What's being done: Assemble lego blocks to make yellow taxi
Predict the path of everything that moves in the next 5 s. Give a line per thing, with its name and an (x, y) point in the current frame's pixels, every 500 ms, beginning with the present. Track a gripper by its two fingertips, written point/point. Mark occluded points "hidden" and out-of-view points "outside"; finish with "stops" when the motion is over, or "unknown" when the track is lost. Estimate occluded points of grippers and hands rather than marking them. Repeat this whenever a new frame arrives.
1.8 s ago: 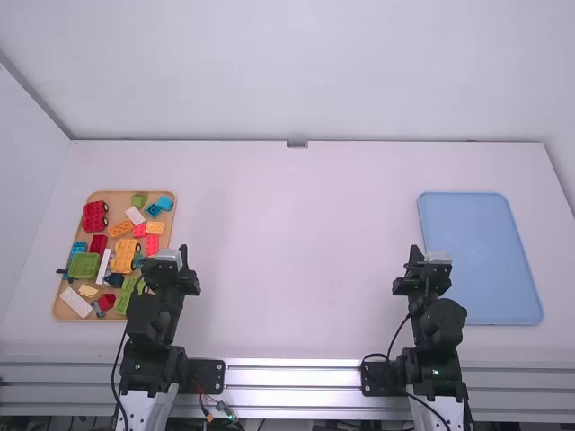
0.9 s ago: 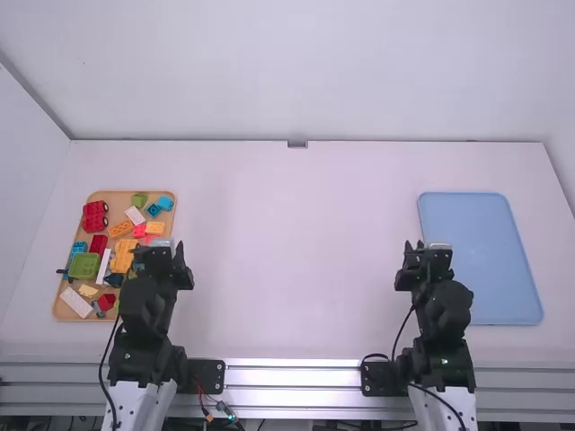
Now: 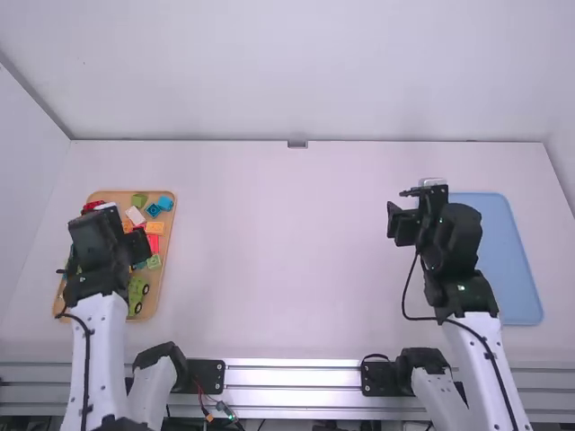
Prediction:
robot's left gripper: (106, 246)/(139, 236) (81, 265)/(119, 254) (96, 274)/(119, 270) (103, 266)/(128, 264) (105, 261)/(129, 260) (112, 263)/(133, 262) (108, 264)/(131, 262) (112, 268)/(133, 266) (108, 265)/(131, 264) stops
robot's right gripper: (388, 202)/(421, 198) (365, 186)/(404, 169) (360, 184)/(398, 161) stops

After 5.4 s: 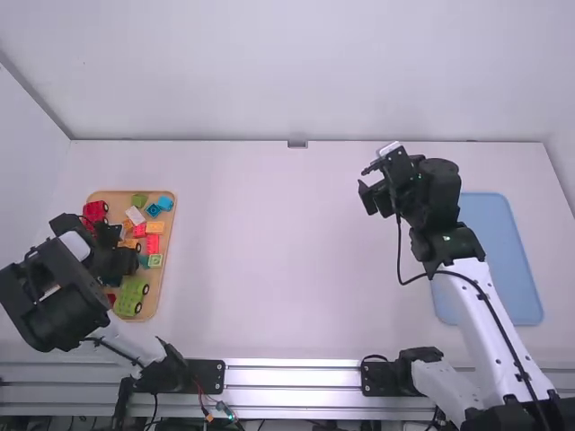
yellow wheeled car base: (126, 256) (126, 255) (125, 253) (137, 235) (218, 226) (281, 244) (292, 253) stops
robot's left gripper: (114, 267)/(138, 265) (116, 266)/(136, 265) (117, 265)/(134, 263) (115, 250)/(133, 249) (212, 221)/(225, 233) (279, 244)/(281, 261) (281, 236)/(283, 268) (267, 222)/(276, 254) (172, 206)/(207, 200) (142, 229)/(169, 203) (147, 227)/(165, 202)
robot's right gripper: (360, 181)/(398, 158) (360, 181)/(398, 158) (360, 182)/(398, 160) (360, 185)/(398, 162) (357, 190)/(393, 166) (351, 194)/(386, 170) (351, 195)/(386, 170) (351, 194)/(386, 170) (351, 194)/(386, 170) (351, 192)/(386, 169) (340, 193)/(375, 169)

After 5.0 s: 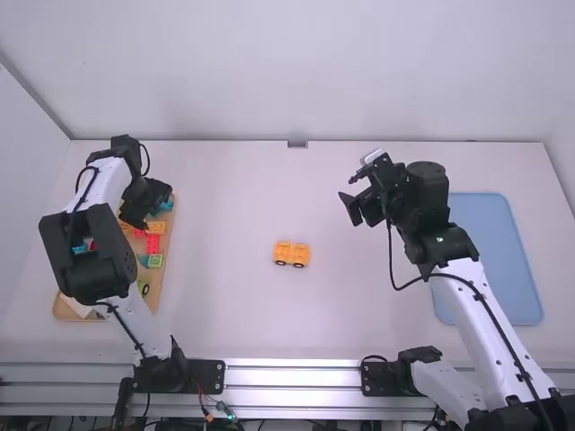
robot's left gripper: (147, 227)/(165, 202) (154, 233)/(166, 213) (156, 235)/(164, 217) (159, 236)/(164, 221) (157, 237)/(162, 221) (157, 236)/(162, 221) (156, 235)/(161, 219) (156, 232)/(161, 217) (158, 232)/(161, 223) (155, 226)/(159, 217) (184, 173)/(192, 168)
robot's right gripper: (340, 193)/(375, 169) (339, 193)/(374, 168) (339, 193)/(374, 168) (339, 193)/(374, 168) (339, 193)/(374, 169) (339, 193)/(374, 169) (339, 194)/(374, 169) (339, 194)/(374, 169) (339, 194)/(374, 169) (328, 195)/(361, 168) (298, 188)/(325, 164)

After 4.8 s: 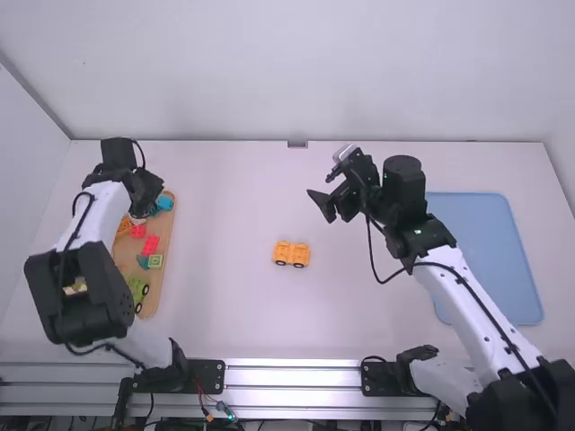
small yellow brick: hidden (259, 190) (280, 199) (288, 203) (291, 197) (310, 195) (332, 219) (339, 253) (335, 255) stops
robot's left gripper: (150, 199)/(156, 190) (261, 194)/(267, 198) (289, 204)/(291, 213) (290, 207)/(291, 216) (290, 205)/(292, 219) (279, 196)/(293, 216) (257, 185)/(283, 197) (254, 186)/(281, 197) stops
robot's right gripper: (309, 191)/(339, 162) (302, 193)/(311, 163) (298, 217)/(291, 190) (290, 214)/(284, 197) (287, 206)/(286, 200) (311, 178)/(313, 174) (333, 218)/(341, 217) (336, 245)/(344, 248) (340, 248)/(344, 256) (339, 253)/(340, 262) (335, 244)/(339, 276)

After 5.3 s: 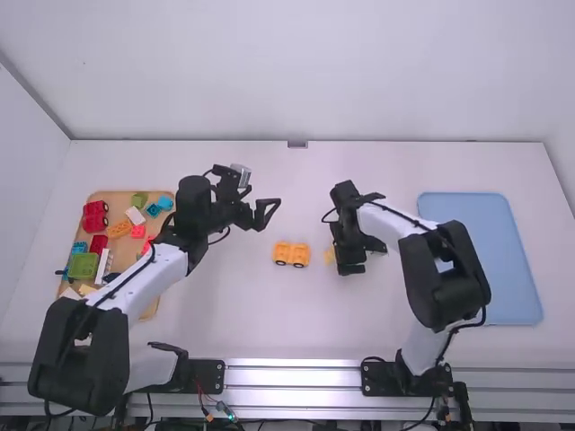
robot's left gripper: (252, 187)/(279, 201) (247, 188)/(276, 200) (260, 203)/(280, 231) (285, 231)/(283, 270) (288, 237)/(284, 274) (288, 237)/(284, 274) (288, 237)/(284, 274) (288, 237)/(284, 274) (288, 237)/(284, 274) (288, 237)/(284, 274) (285, 233)/(284, 269)
robot's right gripper: (338, 240)/(345, 272) (341, 185)/(373, 204) (347, 210)/(369, 191) (350, 256)/(341, 218) (336, 267)/(328, 232) (338, 272)/(330, 243) (335, 268)/(329, 248) (328, 265)/(324, 253) (331, 264)/(328, 252) (328, 263)/(327, 255) (329, 253)/(326, 245)

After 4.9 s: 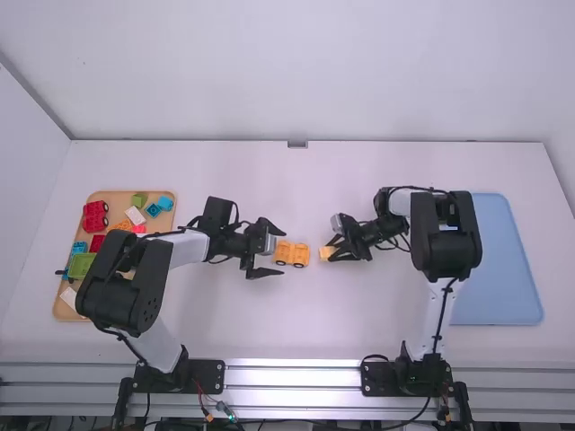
small yellow brick: (328, 252) (323, 235) (316, 219) (300, 212) (303, 235) (302, 244) (304, 248) (304, 251) (304, 255) stops
robot's left gripper: (285, 235)/(283, 272) (288, 236)/(287, 270) (289, 232)/(288, 266) (289, 232)/(288, 266) (289, 236)/(287, 269) (292, 239)/(289, 271) (293, 247)/(290, 268) (295, 247)/(293, 267) (294, 251)/(293, 271) stops
robot's right gripper: (329, 258)/(327, 251) (325, 242)/(323, 234) (316, 227)/(315, 219) (302, 218)/(302, 209) (301, 241)/(302, 233) (301, 252)/(303, 244) (302, 254)/(304, 245) (304, 258)/(305, 249) (305, 261)/(305, 252) stops

